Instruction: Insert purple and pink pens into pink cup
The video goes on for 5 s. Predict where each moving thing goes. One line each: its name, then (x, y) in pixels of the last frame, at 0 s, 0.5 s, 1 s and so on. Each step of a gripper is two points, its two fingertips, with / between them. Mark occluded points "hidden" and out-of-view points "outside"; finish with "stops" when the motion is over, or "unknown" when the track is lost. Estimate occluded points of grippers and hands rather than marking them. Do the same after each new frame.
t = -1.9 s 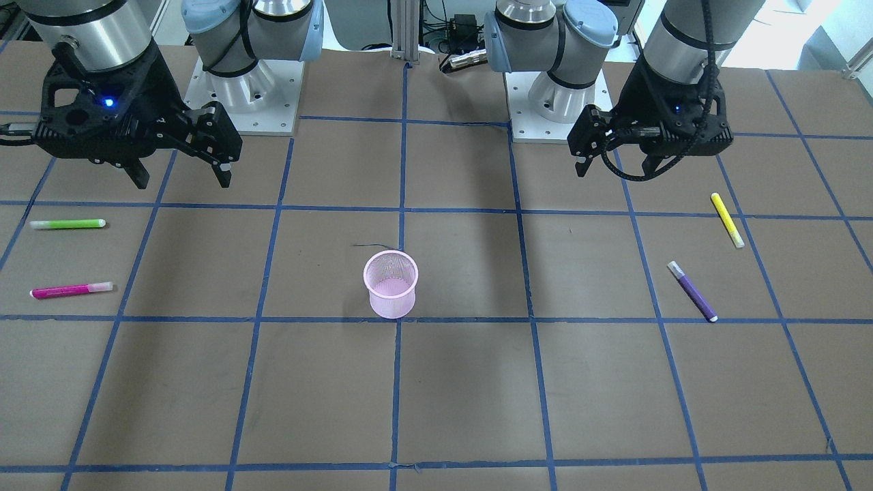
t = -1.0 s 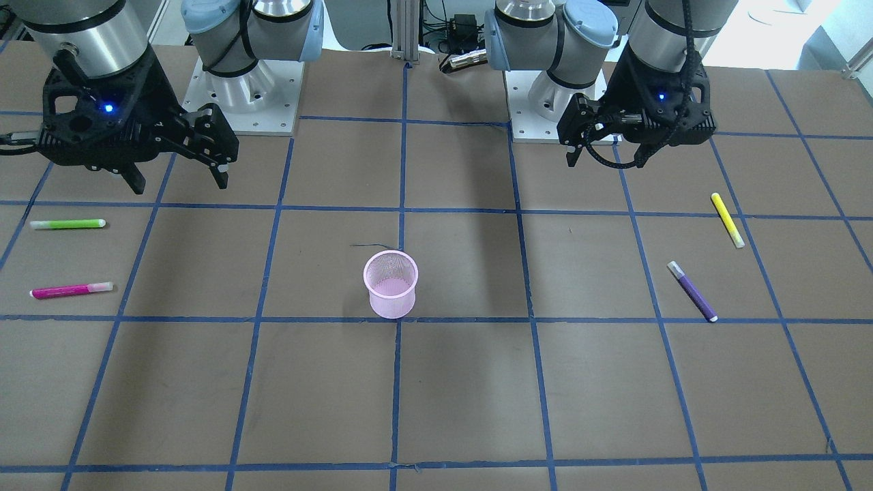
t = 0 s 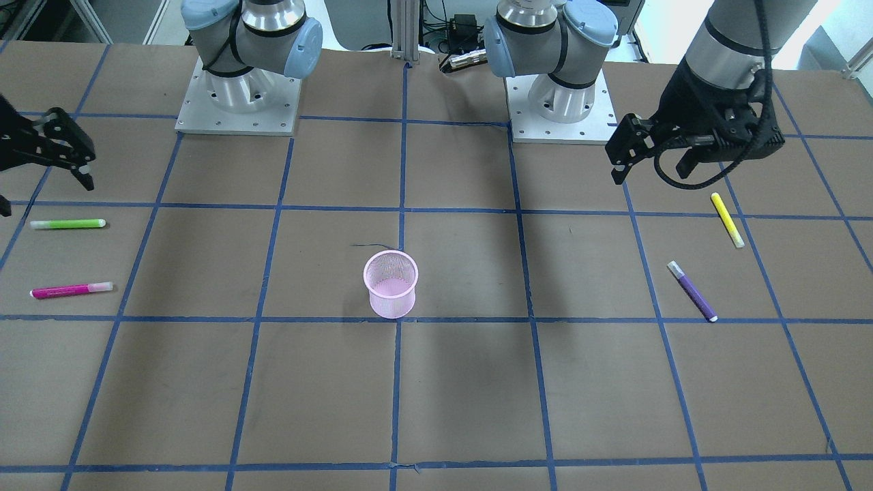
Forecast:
pink pen: (72, 289) (72, 289) (72, 289) (72, 289) (72, 289) (72, 289) (70, 289) (61, 288) (52, 287) (98, 270) (194, 257)
purple pen: (693, 292) (693, 292) (693, 292) (693, 292) (693, 292) (693, 292) (693, 292) (692, 293) (692, 293) (704, 303) (712, 311)
robot's left gripper: (673, 177)/(614, 181) (710, 199)/(658, 211) (763, 237)/(722, 256) (759, 282)/(722, 302) (743, 300)/(708, 320) (728, 302)/(696, 321) (719, 305)/(692, 321) (709, 308)/(694, 317) (706, 311)/(700, 314) (723, 320)/(717, 324) (733, 332)/(726, 336)
robot's right gripper: (92, 187)/(16, 209) (14, 194)/outside outside (10, 271)/outside (31, 278)/(16, 315) (44, 279)/(33, 308) (43, 285)/(37, 302) (31, 288)/(28, 297) (8, 285)/(4, 295) (51, 260)/(45, 270) (154, 240)/(148, 251)

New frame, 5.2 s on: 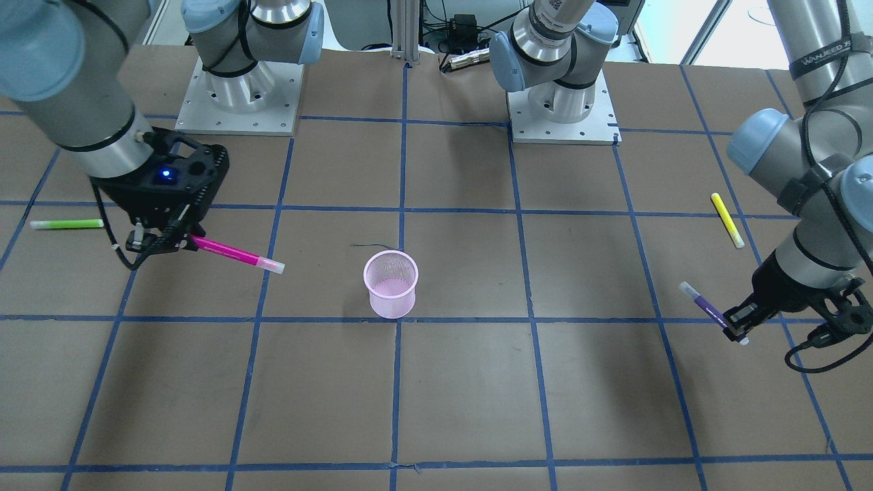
pink pen: (235, 254) (287, 260) (340, 267) (379, 273) (385, 277) stops
purple pen: (715, 312) (709, 314) (704, 316) (698, 320) (690, 326) (632, 320) (545, 307) (458, 294) (422, 283) (414, 284) (411, 287)
robot's left gripper: (734, 333)/(727, 337) (733, 335)/(725, 339) (721, 337)/(712, 341) (721, 339)/(713, 343) (722, 342)/(713, 346) (659, 361)/(649, 364) (545, 348)/(535, 351) (464, 316)/(453, 319) (428, 300)/(418, 302) stops
robot's right gripper: (200, 236)/(194, 246) (303, 227)/(297, 235) (336, 234)/(332, 243) (352, 245)/(348, 255) (349, 232)/(328, 270) (309, 214)/(254, 249) (269, 191)/(194, 206) (268, 176)/(196, 177) stops

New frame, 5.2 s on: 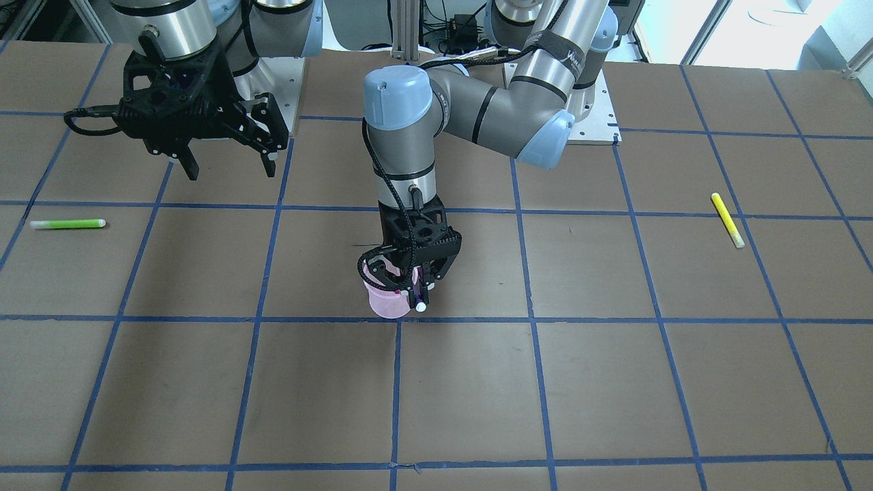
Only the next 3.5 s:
robot's left gripper: (422, 302)/(412, 305) (419, 301)/(407, 304) (432, 294)/(388, 305) (453, 297)/(394, 301) (537, 283)/(476, 283) (627, 235)/(563, 235) (638, 205)/(575, 207) (636, 187)/(574, 188)

